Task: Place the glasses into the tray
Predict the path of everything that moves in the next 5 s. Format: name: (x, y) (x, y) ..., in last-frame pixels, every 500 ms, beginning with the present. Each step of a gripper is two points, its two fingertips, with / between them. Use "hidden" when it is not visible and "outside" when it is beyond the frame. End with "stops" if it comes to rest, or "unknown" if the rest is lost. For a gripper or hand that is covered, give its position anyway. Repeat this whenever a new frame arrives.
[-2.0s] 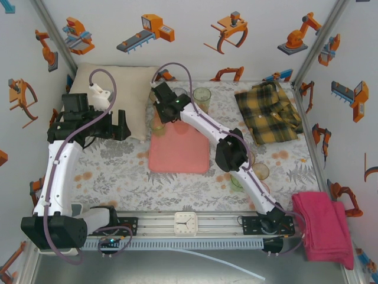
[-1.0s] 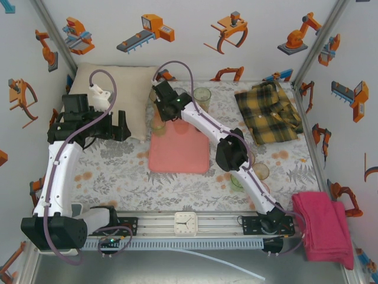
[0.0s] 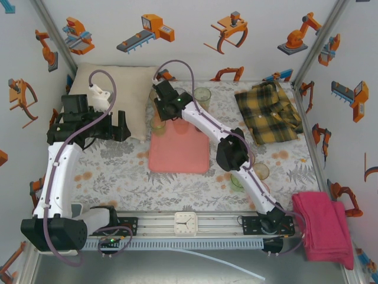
amber glass: (245, 159) hidden hidden (245, 159) (245, 159) (245, 159) (244, 159) (243, 159) (241, 159) (239, 158) (235, 158)
robot's left gripper: (108, 120)/(127, 124) (108, 120)/(127, 124) (108, 119)/(127, 124) (112, 119)/(131, 124) (116, 120)/(134, 126) stops
robot's right gripper: (161, 110)/(166, 108) (160, 102)/(165, 100) (180, 104)/(186, 102) (244, 136)/(251, 137) (262, 148)/(268, 150) (257, 150)/(263, 152) (257, 150)/(263, 152) (254, 150)/(261, 152) (251, 151)/(256, 152) (248, 153)/(252, 154) (246, 151)/(249, 152)

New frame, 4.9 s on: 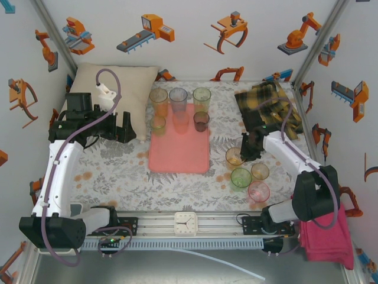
amber glass: (235, 158) (234, 157) (234, 157) (233, 155) (231, 150) (227, 144) (216, 140) (206, 135) (202, 135) stops
robot's right gripper: (246, 152)/(249, 152) (246, 152)/(247, 152) (246, 150)/(247, 151) (245, 149)/(246, 149) (243, 144)/(245, 144) (239, 137)/(241, 137) (228, 132)/(230, 132) (218, 128)/(219, 128) (210, 127)/(212, 127) stops

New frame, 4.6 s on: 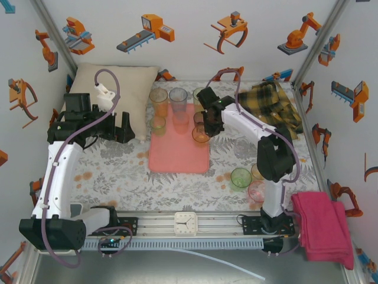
robot's left gripper: (114, 120)/(132, 126) (114, 120)/(132, 126) (114, 120)/(132, 126) (114, 119)/(132, 126) (114, 120)/(132, 127) (116, 120)/(134, 129) (119, 122)/(136, 131) (121, 125)/(138, 134) (121, 126)/(138, 135) (119, 126)/(137, 134) (118, 127)/(136, 135)
robot's right gripper: (211, 127)/(213, 127) (211, 128)/(213, 128) (211, 128)/(214, 128) (209, 128)/(215, 128) (210, 121)/(217, 120) (226, 128)/(234, 128) (235, 138)/(243, 138) (243, 152)/(251, 153) (239, 157)/(247, 157) (234, 159)/(242, 159) (235, 171)/(243, 170)

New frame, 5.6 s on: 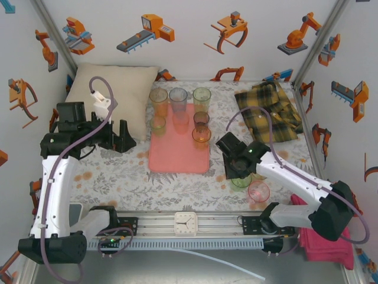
green glass: (240, 179) (240, 179) (240, 178) (239, 177) (239, 175) (239, 173) (237, 169) (226, 158) (209, 148) (182, 138) (175, 137)
robot's left gripper: (115, 127)/(133, 134) (114, 127)/(132, 133) (114, 127)/(132, 132) (114, 127)/(132, 132) (113, 127)/(131, 132) (112, 127)/(131, 132) (113, 126)/(131, 132) (111, 126)/(130, 132) (108, 126)/(127, 131) (103, 127)/(123, 132) (102, 127)/(122, 132)
robot's right gripper: (230, 167)/(237, 166) (228, 167)/(234, 166) (228, 167)/(231, 166) (229, 166)/(231, 166) (229, 165)/(231, 165) (230, 163)/(231, 163) (230, 161)/(231, 160) (222, 150)/(224, 150) (189, 138)/(191, 137) (171, 134)/(172, 134) (166, 136)/(167, 135)

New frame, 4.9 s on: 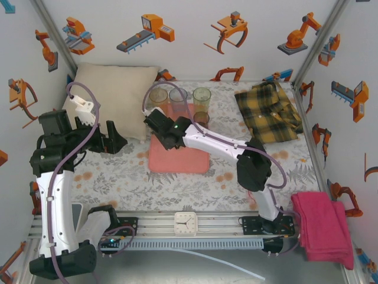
robot's right gripper: (166, 135)/(168, 134) (165, 136)/(166, 135) (166, 136)/(167, 136) (167, 136)/(168, 135) (166, 136)/(169, 134) (168, 136)/(171, 134) (168, 136)/(172, 132) (169, 135)/(173, 132) (168, 134)/(174, 130) (168, 125)/(175, 121) (204, 137)/(212, 134)

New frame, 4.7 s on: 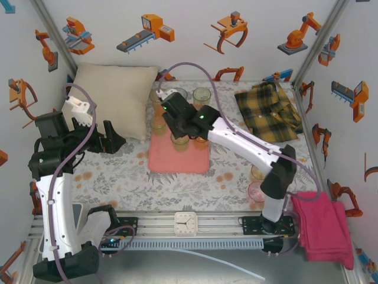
pink glass: (258, 192) (258, 192) (258, 192) (258, 192) (258, 192) (258, 192) (257, 192) (255, 192) (253, 191) (251, 191) (248, 190)
robot's right gripper: (173, 122)/(180, 118) (221, 148)/(229, 146) (251, 168)/(259, 169) (252, 175)/(261, 176) (248, 177)/(256, 178) (247, 180)/(256, 181) (245, 180)/(252, 181) (246, 180)/(249, 180) (245, 180)/(247, 180) (244, 181)/(245, 181) (241, 178)/(242, 178)

